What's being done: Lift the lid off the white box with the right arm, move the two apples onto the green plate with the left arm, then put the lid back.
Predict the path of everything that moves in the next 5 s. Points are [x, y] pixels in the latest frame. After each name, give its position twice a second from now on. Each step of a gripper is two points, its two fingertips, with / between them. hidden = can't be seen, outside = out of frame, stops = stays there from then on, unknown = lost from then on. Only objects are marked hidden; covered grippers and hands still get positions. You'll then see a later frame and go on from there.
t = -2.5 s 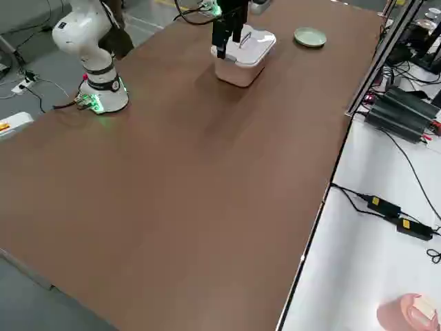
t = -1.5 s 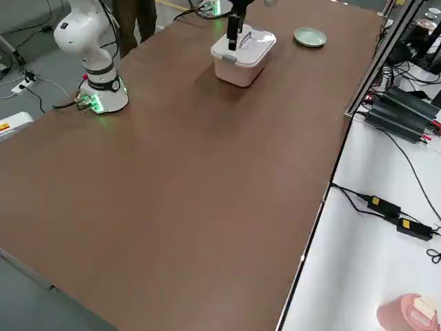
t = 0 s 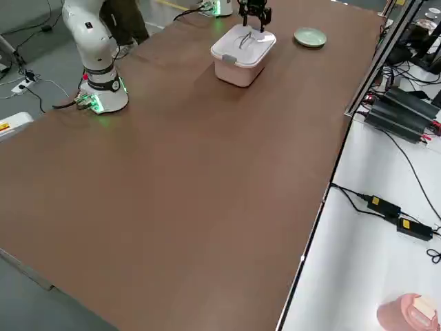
white box lid with handle: [243, 45] [243, 45] [243, 45] [243, 45] [243, 45] [243, 44] [245, 45] [251, 51] [253, 57] [245, 62] [239, 67]
left gripper: [245, 26]/[262, 32] [244, 30]/[261, 36] [243, 34]/[260, 40] [242, 39]/[258, 44] [244, 41]/[252, 44] [246, 41]/[248, 43] [245, 40]/[248, 41] [249, 44]/[252, 46] [250, 49]/[253, 51] [243, 55]/[246, 56] [238, 59]/[241, 61]

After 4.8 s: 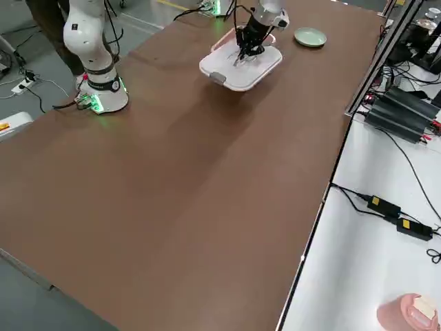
white box lid with handle: [240, 66] [238, 69] [236, 72] [233, 76] [233, 79] [231, 81] [230, 83] [228, 84] [227, 85] stops
left gripper: [239, 58]/[242, 59] [237, 62]/[240, 63] [234, 65]/[237, 67] [232, 69]/[235, 71] [231, 73]/[234, 75] [229, 75]/[233, 77] [228, 77]/[231, 79] [227, 78]/[230, 80] [226, 79]/[229, 81] stops
right gripper: outside outside outside outside [245, 36]/[252, 28] [243, 41]/[250, 32] [239, 49]/[247, 40] [235, 57]/[243, 47] [233, 64]/[240, 54] stops

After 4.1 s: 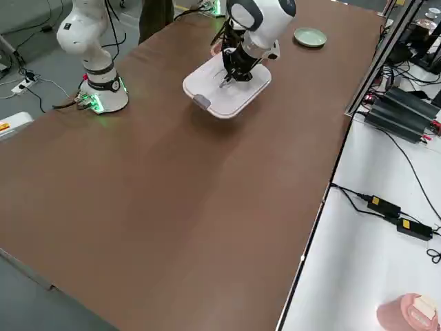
right gripper: [232, 65]/[240, 55] [232, 65]/[240, 56] [233, 65]/[239, 57] [236, 62]/[242, 54] [252, 46]/[257, 38] [268, 30]/[273, 23] [285, 21]/[290, 15] [304, 25]/[309, 19] [315, 30]/[320, 24] [310, 34]/[316, 28] [297, 29]/[304, 22]

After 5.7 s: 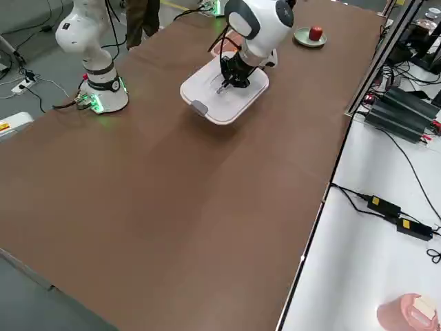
white box lid with handle: [225, 90] [226, 90] [226, 91] [227, 92] [226, 93] [227, 94] [228, 94] [229, 91] [230, 85] [231, 78] [233, 66]
red apple: hidden hidden hidden hidden [234, 57] [234, 56] [236, 52] [249, 40] [278, 28] [302, 21] [304, 28]
left gripper: [223, 85]/[226, 87] [224, 85]/[227, 87] [225, 86]/[228, 88] [225, 88]/[229, 90] [225, 89]/[229, 91] [226, 90]/[229, 92] [227, 90]/[230, 92] [228, 87]/[232, 89] [229, 81]/[233, 83] [230, 73]/[234, 75] [232, 61]/[235, 62]
right gripper: [279, 23]/[287, 13] [258, 32]/[266, 23] [242, 42]/[250, 33] [234, 55]/[241, 46] [232, 59]/[238, 51] [232, 58]/[237, 52] [234, 55]/[239, 48] [248, 42]/[252, 36] [279, 31]/[280, 25] [304, 23]/[302, 17] [304, 30]/[305, 24]

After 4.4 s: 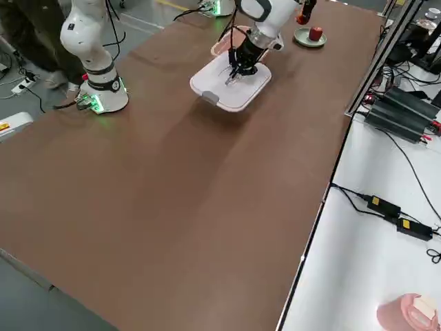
white box lid with handle: [230, 81] [232, 68] [234, 55] [236, 48] [238, 45] [239, 43] stops
red apple: [302, 19] [304, 27] [305, 34] stops
left gripper: [230, 76]/[234, 78] [232, 63]/[235, 65] [233, 51]/[236, 52] [235, 43]/[237, 45] [236, 40]/[239, 41] [238, 38]/[240, 39] [238, 39]/[240, 40] [238, 40]/[241, 41] [240, 40]/[242, 41] stops
right gripper: [304, 22]/[302, 16] [304, 29]/[305, 22] [304, 35]/[308, 29] outside outside outside outside outside outside outside outside

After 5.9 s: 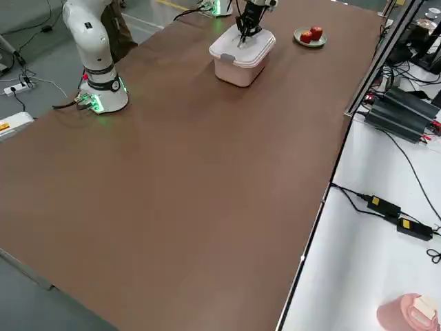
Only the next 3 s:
left gripper: [241, 41]/[244, 42] [238, 38]/[252, 45] [244, 34]/[259, 43] [250, 30]/[266, 41] [246, 45]/[260, 46] [242, 60]/[253, 52] [238, 76]/[247, 57]

